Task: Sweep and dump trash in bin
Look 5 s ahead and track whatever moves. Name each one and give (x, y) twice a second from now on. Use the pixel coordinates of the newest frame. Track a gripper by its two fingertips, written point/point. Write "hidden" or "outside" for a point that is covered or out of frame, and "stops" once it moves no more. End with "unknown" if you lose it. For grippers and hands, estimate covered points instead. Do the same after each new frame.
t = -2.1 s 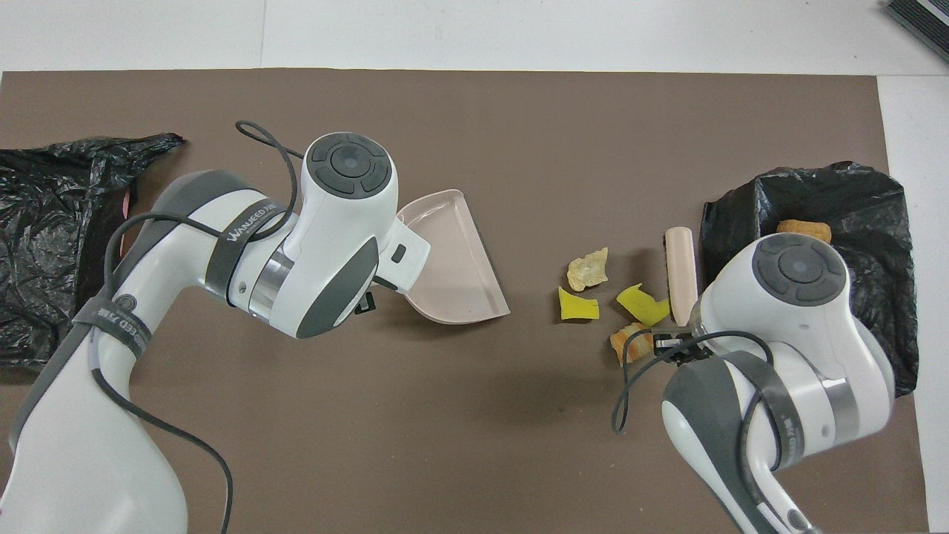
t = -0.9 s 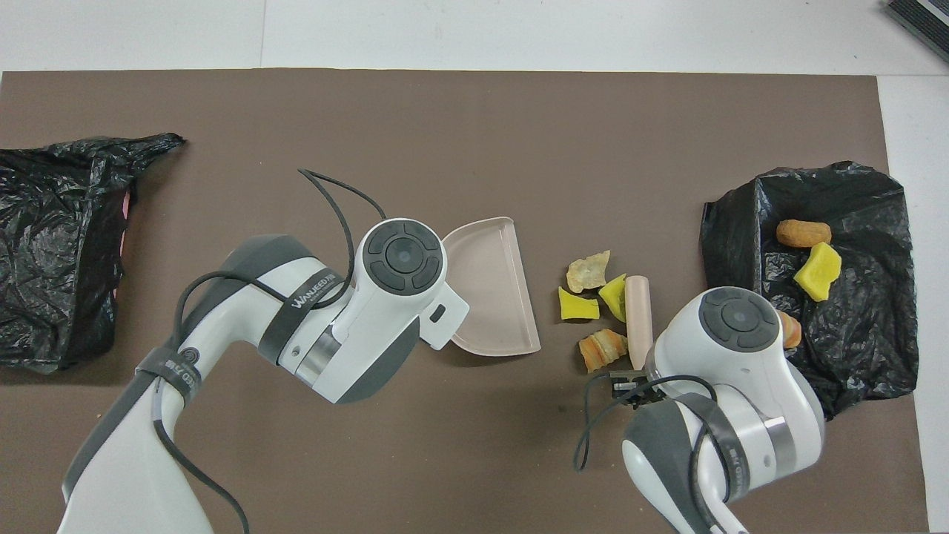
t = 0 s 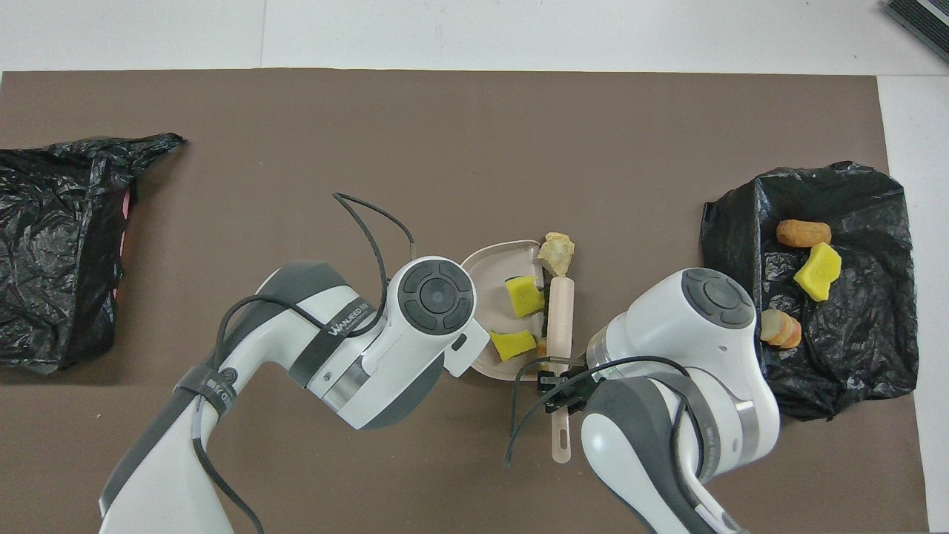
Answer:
beige dustpan: (489, 311) (491, 313) (488, 309) (487, 308) (480, 300) (451, 276) (378, 227) (274, 207) (176, 206) (118, 221) (9, 244)
beige hand brush: (560, 366) (592, 353) (607, 305) (577, 339) (624, 338) (621, 378) (556, 409) (482, 427) (471, 438) (475, 434) (485, 430)
small yellow sponge scrap: (512, 344) (509, 350) (508, 343) (504, 345) (497, 337) (465, 314) (396, 269) (287, 254) (188, 258) (122, 272) (4, 293)
larger yellow sponge scrap: (523, 295) (519, 291) (508, 286) (483, 300) (476, 294) (442, 275) (371, 230) (267, 209) (175, 206) (115, 216) (4, 225)
pale bread piece: (556, 254) (560, 258) (552, 267) (516, 305) (512, 299) (484, 276) (415, 228) (310, 212) (211, 212) (149, 230) (26, 252)
orange-crusted bread piece: (547, 353) (556, 354) (550, 341) (543, 349) (544, 340) (516, 316) (449, 270) (338, 258) (232, 264) (166, 286) (43, 309)
robot's left gripper: (413, 328)/(411, 310) (412, 331)/(410, 313) (410, 335)/(406, 317) (410, 334)/(406, 317) (405, 328)/(401, 311) (367, 302)/(363, 284) (296, 257)/(293, 238) (176, 235)/(176, 215) (89, 237)/(89, 216) (14, 243)/(16, 221) outside
robot's right gripper: (621, 386)/(604, 386) (690, 314)/(674, 320) (627, 333)/(612, 339) (587, 374)/(572, 379) (663, 373)/(646, 376) (639, 423)/(623, 427) (571, 447)/(554, 448) (486, 471)/(469, 471) (480, 477)/(463, 477) (484, 472)/(467, 473) (511, 426)/(454, 426)

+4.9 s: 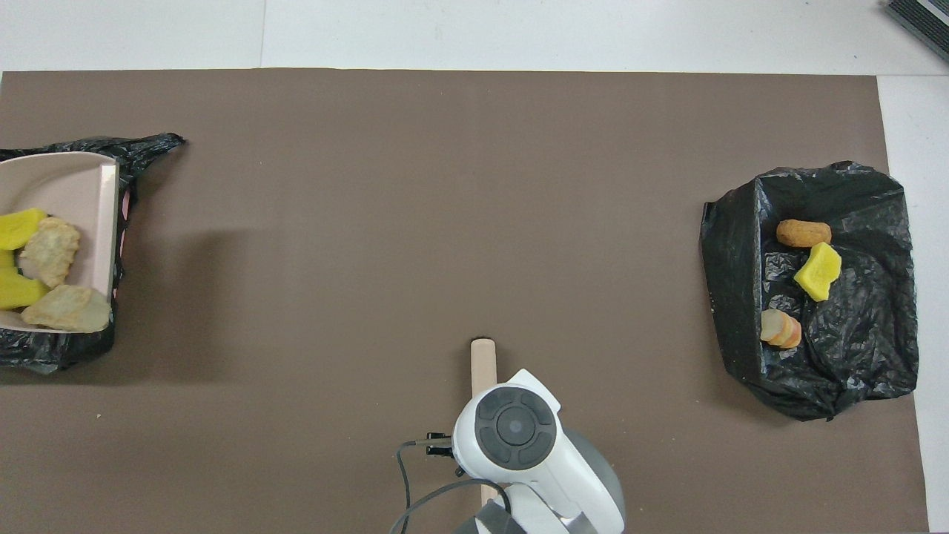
beige dustpan: (30, 243) hidden hidden hidden hidden hidden (48, 215) (223, 220) (301, 221) (413, 222) (467, 221)
small yellow sponge scrap: (18, 291) hidden hidden (4, 276) (3, 276) (3, 276) hidden hidden hidden (3, 276) (3, 276)
orange-crusted bread piece: (67, 309) (37, 311) (39, 315) (40, 316) (40, 316) (40, 316) (40, 316) hidden hidden (40, 316) (40, 316)
robot's left gripper: outside outside outside outside outside outside outside (177, 297)/(157, 284) (332, 323)/(312, 314) (439, 299)/(420, 294) (476, 294)/(458, 290)
robot's right gripper: (500, 448)/(451, 447) (566, 341)/(504, 336) (667, 280)/(600, 268) (767, 250)/(695, 230) (901, 280)/(821, 250) outside/(900, 290) stops

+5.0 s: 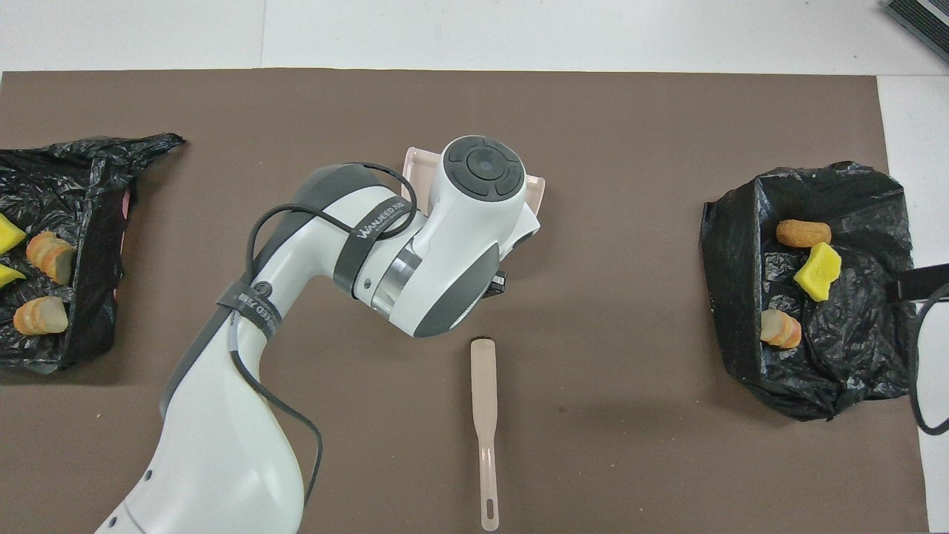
beige dustpan: (469, 221) (491, 228) stops
robot's left gripper: (478, 295)/(460, 291) (498, 291)/(460, 285) (411, 209)/(348, 213) (241, 171)/(167, 173) (163, 196)/(84, 187) (124, 233)/(38, 224) (121, 261)/(36, 252) (93, 260)/(5, 254) (91, 259)/(4, 252) (100, 254)/(14, 247) (99, 253)/(13, 246)

